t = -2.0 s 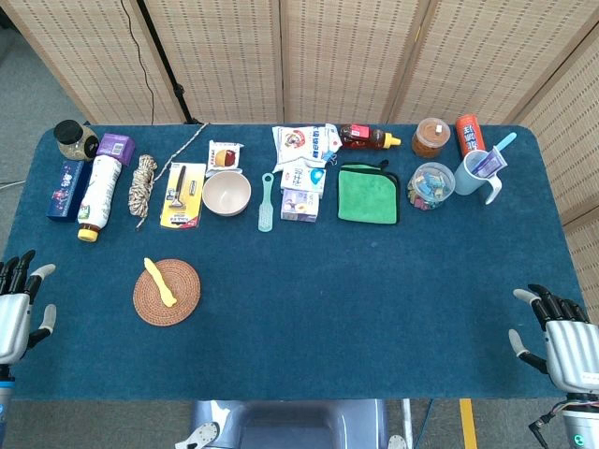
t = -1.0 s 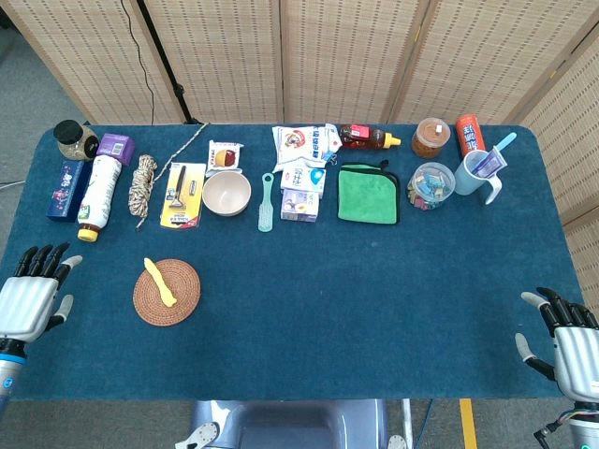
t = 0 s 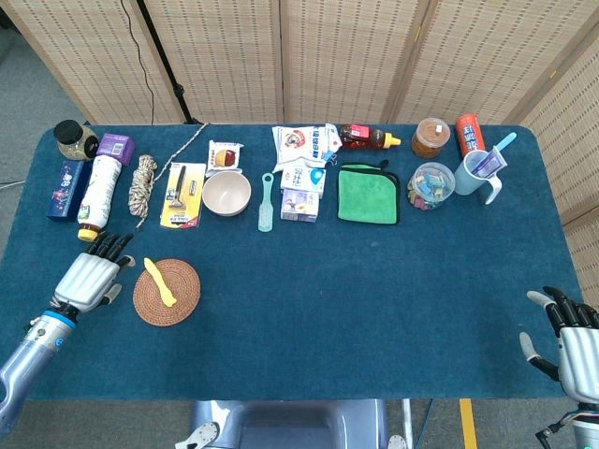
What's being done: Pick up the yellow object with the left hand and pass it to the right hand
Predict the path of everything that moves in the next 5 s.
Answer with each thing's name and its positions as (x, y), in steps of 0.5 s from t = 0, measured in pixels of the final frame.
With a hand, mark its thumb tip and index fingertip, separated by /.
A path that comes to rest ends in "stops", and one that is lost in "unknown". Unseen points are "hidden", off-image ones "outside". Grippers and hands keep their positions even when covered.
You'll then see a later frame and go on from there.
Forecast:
yellow putty strip: (160, 283) (160, 283) (160, 283) (158, 285) (155, 289) (154, 291) (155, 288) (152, 273) (164, 263) (194, 260) (230, 263)
left robot hand: (120, 286)/(133, 262) (137, 280)/(149, 261) (147, 279)/(159, 261) (148, 280)/(157, 265) (147, 281)/(154, 269) (147, 282)/(153, 272) (148, 279)/(153, 269) (143, 263)/(148, 254) (154, 249)/(161, 240) (186, 243)/(195, 235) (226, 247)/(235, 239)
right robot hand: (523, 333)/(528, 294) (529, 335)/(536, 296) (535, 337)/(542, 297) (536, 338)/(544, 298) (537, 339)/(545, 299) (538, 340)/(546, 299) (537, 340)/(545, 299) (518, 331)/(522, 294) (480, 323)/(479, 284) (434, 318)/(429, 285) (398, 319)/(389, 288)

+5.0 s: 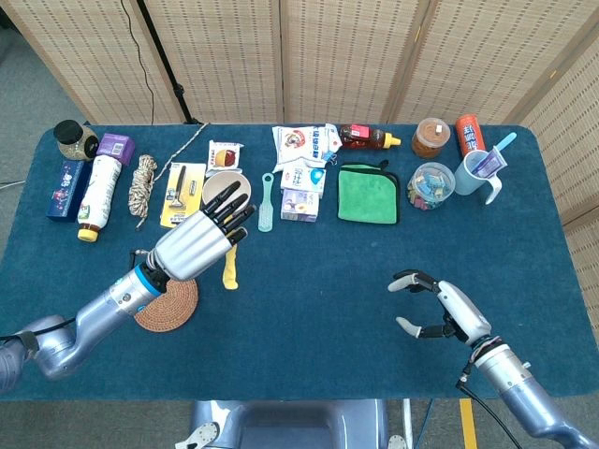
yellow putty strip: (230, 263) (261, 270) (277, 277) (288, 283) (296, 285) (298, 286) (299, 288) (299, 290) stops
left robot hand: (226, 247)/(235, 239) (259, 255)/(270, 248) (277, 263)/(288, 256) (290, 269)/(301, 263) (297, 272)/(309, 266) (299, 274)/(311, 268) stops
right robot hand: (398, 319)/(389, 288) (362, 319)/(352, 297) (344, 315)/(332, 297) (326, 310)/(314, 297) (313, 308)/(303, 298) (305, 311)/(301, 297) (300, 310)/(301, 295) (299, 307)/(302, 295) (301, 302)/(303, 295) (303, 301)/(304, 295) (305, 304)/(306, 298)

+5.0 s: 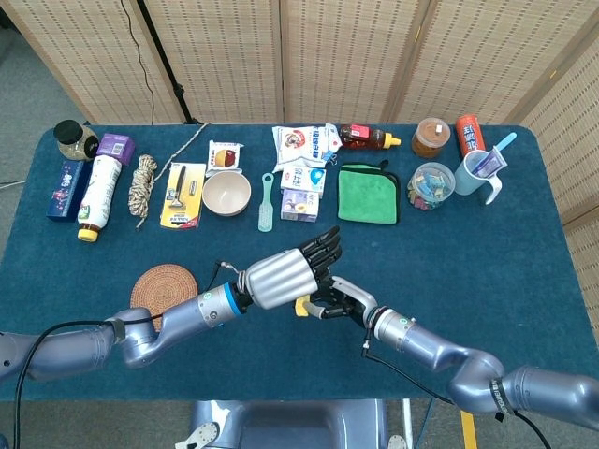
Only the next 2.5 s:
yellow putty strip: (302, 292) (304, 294) (306, 294) (311, 293) (317, 291) (322, 290)
left robot hand: (300, 277)/(312, 270) (295, 269)/(306, 262) (288, 254)/(298, 247) (272, 232)/(281, 225) (238, 213)/(248, 205) (203, 197)/(214, 190)
right robot hand: (305, 304)/(306, 297) (308, 307)/(308, 299) (311, 308)/(309, 299) (318, 307)/(314, 298) (324, 306)/(321, 296) (330, 305)/(325, 295)

